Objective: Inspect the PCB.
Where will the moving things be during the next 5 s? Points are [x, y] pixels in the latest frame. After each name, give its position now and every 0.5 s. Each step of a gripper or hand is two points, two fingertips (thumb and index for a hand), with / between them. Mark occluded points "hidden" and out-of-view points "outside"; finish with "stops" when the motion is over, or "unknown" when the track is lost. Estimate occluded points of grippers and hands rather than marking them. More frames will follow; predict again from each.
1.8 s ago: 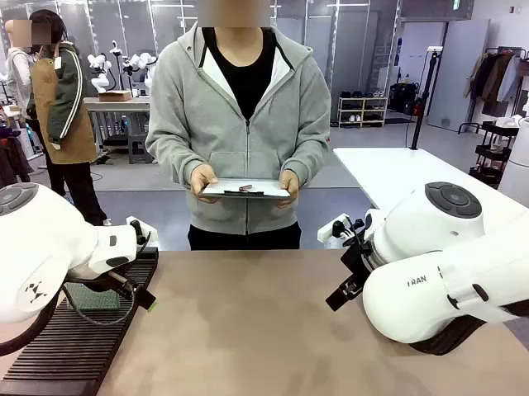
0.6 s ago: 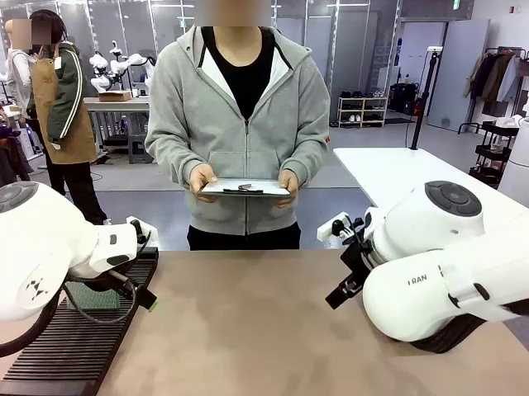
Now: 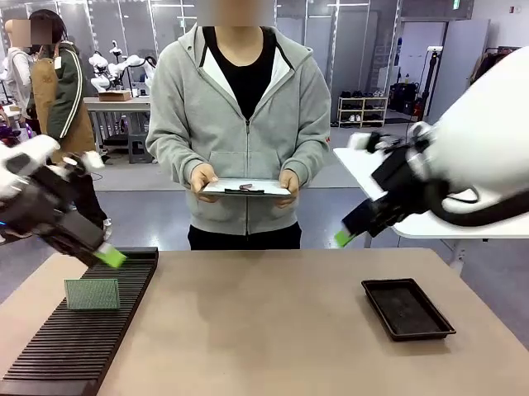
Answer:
robot's left gripper: [120, 264]/[101, 264] outside/[6, 244] outside outside outside outside outside outside stops
robot's right gripper: [370, 234]/[341, 242] [438, 240]/[431, 210] [486, 260]/[492, 221] [513, 273]/[525, 233] [506, 272]/[518, 232] [510, 273]/[522, 233] [518, 276]/outside outside outside stops

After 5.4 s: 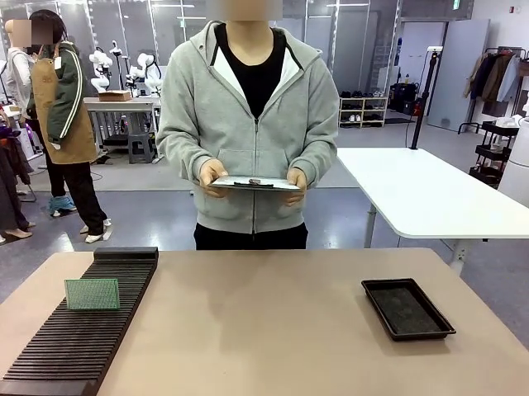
robot's left gripper: outside [12, 244]/[1, 214] [30, 267]/[21, 235] [30, 268]/[22, 236] [37, 277]/[43, 243] [58, 273]/[67, 244] [56, 284]/[69, 257] [58, 293]/[73, 269] [62, 300]/[78, 276] [70, 302]/[76, 293] [75, 301]/[75, 300]

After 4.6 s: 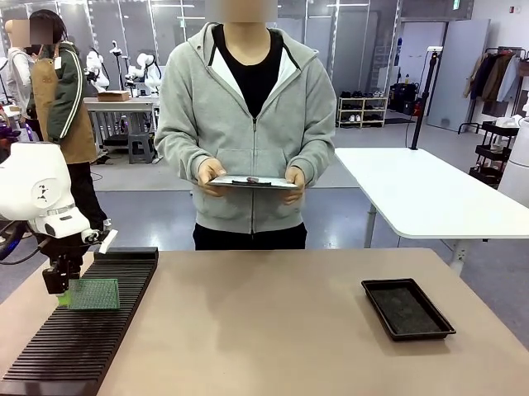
green circuit board: [93, 295] [93, 295] [91, 280] [90, 266] [89, 252] [94, 237] [103, 226] [112, 215] [132, 205] [144, 208] [154, 214]
clipboard with paper: [252, 181] [252, 183] [252, 184] [252, 185] [252, 187] [254, 187] [256, 188] [257, 188] [259, 187] [261, 187] [264, 187]
hand on the left: [223, 173]/[220, 192] [223, 175]/[220, 194] [223, 176]/[220, 195] [223, 177]/[219, 196] [224, 178]/[219, 197] [225, 178]/[220, 197] [226, 179]/[221, 198] [227, 179]/[222, 198] [229, 178]/[224, 197] [232, 177]/[227, 196] [235, 177]/[229, 196]
hand on the right: [290, 181]/[283, 196] [290, 181]/[283, 197] [290, 182]/[283, 198] [290, 183]/[283, 200] [290, 184]/[283, 201] [292, 185]/[285, 201] [294, 185]/[286, 202] [295, 186]/[287, 202] [297, 186]/[290, 202] [299, 186]/[292, 202] [302, 186]/[295, 202]
robot's left gripper: [72, 300]/[74, 297] [74, 302]/[75, 299] [73, 301]/[74, 301] [73, 290]/[73, 289] [68, 265]/[69, 265] [84, 250]/[84, 249] [113, 240]/[114, 240] [109, 239]/[109, 239] [131, 224]/[132, 224] [154, 239]/[154, 240] [161, 236]/[161, 237]

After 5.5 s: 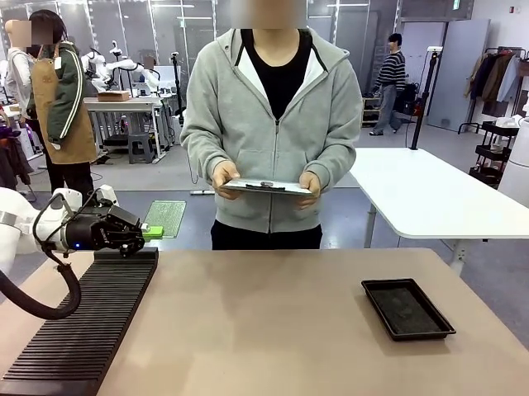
clipboard with paper: [266, 186] [263, 190] [260, 191] [259, 189] [265, 186] [272, 179] [270, 174] [267, 174] [269, 176] [259, 183] [255, 188]
hand on the left: [237, 177]/[231, 196] [233, 179]/[228, 199] [229, 180]/[223, 201] [208, 183]/[208, 201] [168, 192]/[180, 202] [156, 198]/[159, 207] [161, 203]/[153, 211] [161, 205]/[153, 212] [162, 205]/[154, 212] [161, 204]/[154, 211] [164, 202]/[157, 208]
hand on the right: [304, 186]/[298, 202] [300, 188]/[294, 205] [295, 188]/[289, 204] [294, 185]/[286, 201] [299, 183]/[290, 197] [305, 174]/[294, 186] [301, 169]/[290, 181] [297, 169]/[286, 180] [298, 170]/[287, 181] [295, 178]/[286, 191] [294, 182]/[288, 197]
robot's left gripper: [166, 232]/[166, 233] [164, 233]/[165, 234] [164, 233]/[165, 234] [164, 233]/[165, 234] [164, 233]/[165, 234] [164, 233]/[165, 234] [164, 233]/[165, 234] [164, 233]/[165, 234] [164, 232]/[165, 234] [164, 231]/[165, 236] [156, 225]/[162, 246]

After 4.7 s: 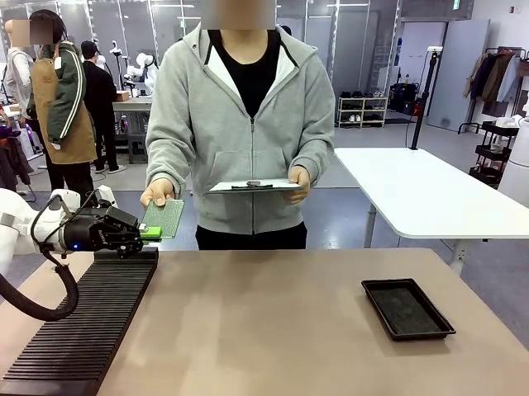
green circuit board: [162, 219] [167, 214] [170, 210] [172, 209] [175, 209] [183, 202] [213, 174] [243, 146] [259, 129] [253, 129] [252, 128]
hand on the left: [161, 204]/[154, 210] [166, 200]/[159, 206] [170, 197]/[162, 203] [172, 196]/[164, 202] [175, 195]/[167, 201] [181, 190]/[174, 195] [203, 168]/[199, 169] [224, 145]/[224, 143] [235, 131]/[238, 130] [231, 127]/[232, 135] [231, 126]/[233, 135]
hand on the right: [293, 181]/[286, 195] [294, 183]/[289, 199] [296, 184]/[291, 200] [298, 185]/[292, 201] [300, 186]/[294, 202] [301, 186]/[295, 203] [302, 184]/[296, 200] [303, 183]/[297, 198] stops
robot's left gripper: [160, 226]/[165, 242] [157, 225]/[163, 246] [153, 221]/[161, 249] [151, 220]/[160, 249] [151, 220]/[160, 249] [151, 220]/[160, 249] [151, 220]/[160, 249] [151, 220]/[160, 249] [151, 220]/[160, 249] [151, 220]/[160, 249] [138, 232]/[146, 265]

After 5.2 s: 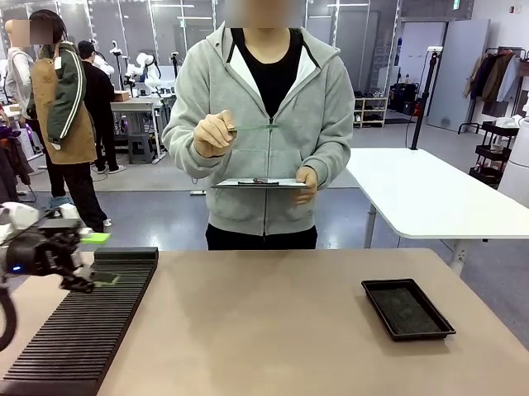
green circuit board: [252, 128] [254, 130] [254, 131] [253, 134] [251, 139] [249, 145] [247, 149] [245, 149] [244, 147] [258, 163] [272, 179]
clipboard with paper: [260, 183] [260, 183] [260, 182] [260, 182] [260, 183] [260, 183] [259, 183] [257, 182] [260, 184] [264, 189] [269, 194]
hand on the left: [231, 126]/[233, 135] [232, 129]/[234, 138] [232, 129]/[234, 138] [232, 131]/[234, 140] [237, 137]/[236, 145] [242, 142]/[239, 150] [245, 146]/[241, 154] [244, 145]/[242, 153] [248, 141]/[248, 149] [259, 155]/[257, 163] [270, 169]/[267, 177]
robot's left gripper: [110, 242]/[120, 278] [24, 254]/[48, 295] outside/[1, 303] stops

